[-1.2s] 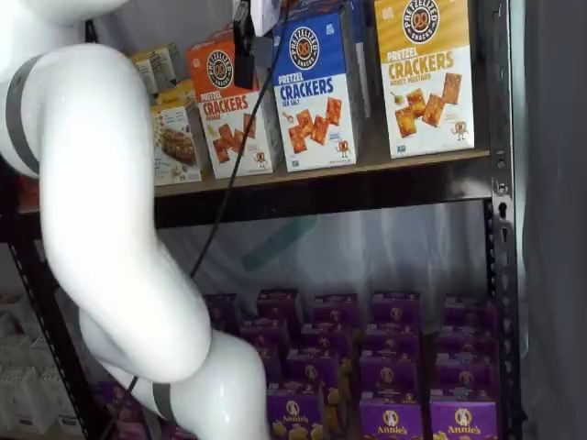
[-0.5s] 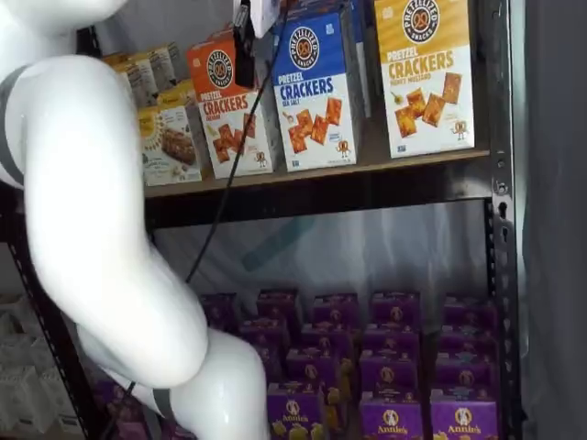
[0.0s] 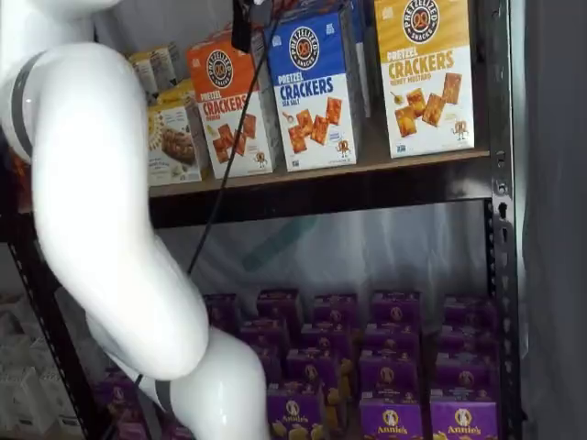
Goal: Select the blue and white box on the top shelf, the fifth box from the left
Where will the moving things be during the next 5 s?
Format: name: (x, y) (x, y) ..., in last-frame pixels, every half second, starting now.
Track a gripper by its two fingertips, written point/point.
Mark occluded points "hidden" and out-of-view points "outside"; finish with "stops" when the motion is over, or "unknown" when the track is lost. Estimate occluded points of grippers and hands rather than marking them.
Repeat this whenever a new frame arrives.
blue and white pretzel crackers box: (316, 90) (316, 90) (316, 90) (316, 90) (314, 91) (314, 92) (313, 92) (312, 92) (306, 95) (296, 107) (287, 125)
black two-finger gripper: (240, 49)/(258, 27) (261, 38)/(274, 16) (279, 45)/(290, 20) (291, 52)/(300, 26) (292, 58)/(300, 36) (290, 62)/(298, 48) (293, 58)/(300, 47) (294, 57)/(301, 46) (290, 60)/(297, 49) (277, 68)/(286, 57) (268, 84)/(277, 71)

